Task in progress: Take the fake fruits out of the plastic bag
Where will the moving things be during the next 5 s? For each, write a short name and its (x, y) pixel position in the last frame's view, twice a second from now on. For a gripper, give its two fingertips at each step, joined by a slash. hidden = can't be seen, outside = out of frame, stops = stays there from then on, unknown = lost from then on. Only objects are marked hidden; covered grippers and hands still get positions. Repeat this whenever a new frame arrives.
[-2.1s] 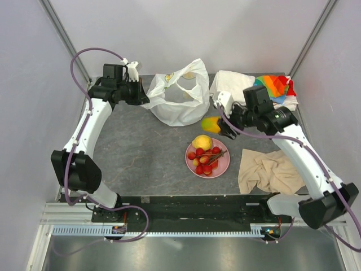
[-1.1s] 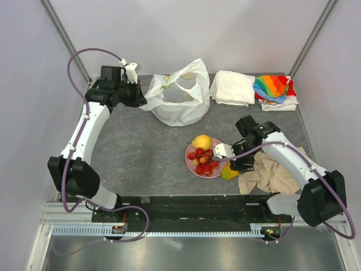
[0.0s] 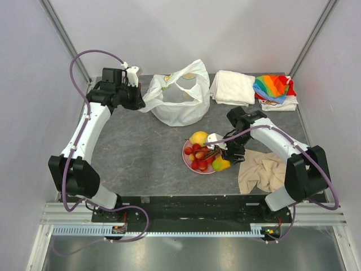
white plastic bag: (178, 96) (178, 96) (178, 96) (178, 96) (178, 97) (177, 105) (173, 112) (172, 113) (171, 111) (173, 108) (178, 105)
dark purple grapes: hidden hidden hidden hidden hidden (171, 111) (171, 115) (171, 115) (171, 114) (172, 107) (174, 102)
robot's left gripper: (145, 105)/(145, 105) (145, 106)/(145, 106) (145, 107)/(145, 107) (145, 107)/(145, 107) (149, 110)/(149, 110) (151, 123)/(151, 123) (140, 140)/(140, 140) (141, 143)/(141, 143) (140, 139)/(140, 139) (141, 128)/(141, 128) (141, 126)/(141, 126)
robot's right gripper: (231, 164)/(227, 153) (227, 162)/(224, 151) (226, 165)/(221, 149) (228, 160)/(224, 143) (221, 117)/(224, 100) (170, 104)/(175, 96) (181, 119)/(188, 110) (172, 115)/(181, 103) (171, 118)/(176, 110) (168, 103)/(170, 99) (172, 91)/(174, 88)

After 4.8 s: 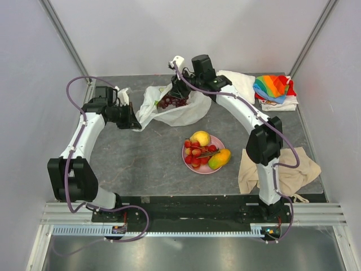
white plastic bag: (175, 107) (180, 104) (183, 102) (179, 100) (177, 100) (177, 101) (177, 101) (177, 101) (178, 101) (178, 103) (172, 106)
dark purple grapes: (173, 103) (176, 102) (178, 99) (188, 109) (201, 130) (203, 141) (202, 148) stops
robot's left gripper: (141, 127)/(141, 127) (142, 120)/(142, 120) (137, 92)/(137, 92) (131, 90)/(131, 90) (130, 91)/(130, 91) (130, 94)/(130, 94) (130, 96)/(130, 96) (130, 96)/(130, 96) (131, 96)/(131, 96) (135, 100)/(135, 100) (135, 127)/(135, 127)
robot's right gripper: (169, 94)/(171, 91) (176, 92)/(177, 89) (172, 89)/(173, 86) (190, 98)/(191, 94) (197, 123)/(198, 120) (200, 134)/(200, 131) (200, 143)/(201, 141) (203, 146)/(203, 142) (199, 140)/(200, 129) (182, 108)/(186, 96) (169, 118)/(175, 109)

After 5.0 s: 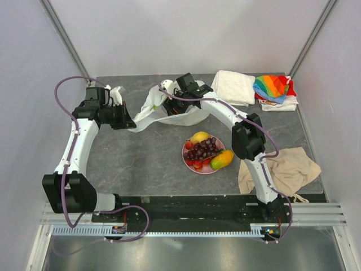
white plastic bag: (172, 106) (172, 111) (167, 110) (162, 109) (158, 107) (157, 107) (161, 105) (166, 102) (171, 99) (171, 100) (170, 102)
brown kiwi: (177, 112) (177, 115) (170, 113) (163, 112) (158, 110) (157, 110) (159, 111) (176, 107) (208, 114) (221, 129) (219, 136)
robot's left gripper: (136, 126)/(136, 126) (131, 135)/(131, 135) (129, 140)/(129, 140) (130, 143)/(130, 143) (130, 143)/(130, 143) (130, 143)/(130, 143) (130, 136)/(130, 136) (128, 117)/(128, 117) (127, 114)/(127, 114) (127, 120)/(127, 120) (125, 126)/(125, 126)
robot's right gripper: (169, 118)/(175, 109) (178, 127)/(185, 116) (170, 114)/(179, 104) (165, 118)/(174, 109) (156, 117)/(165, 108) (153, 111)/(159, 106) (160, 113)/(166, 107) (171, 125)/(175, 118) (218, 113)/(224, 104) (224, 135)/(229, 129) (220, 139)/(225, 134)

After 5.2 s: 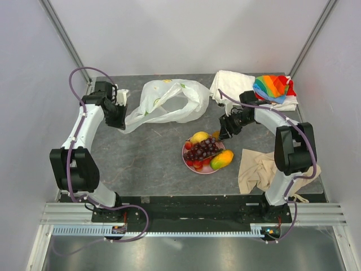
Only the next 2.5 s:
robot's left gripper: (125, 128)/(125, 128) (125, 129)/(125, 129) (125, 130)/(125, 130) (126, 130)/(126, 130) (127, 130)/(127, 130) (117, 103)/(132, 106)
robot's right gripper: (219, 140)/(223, 136) (217, 142)/(222, 139) (215, 145)/(224, 140) (218, 142)/(226, 137) (225, 121)/(236, 115) (242, 93)/(261, 87)

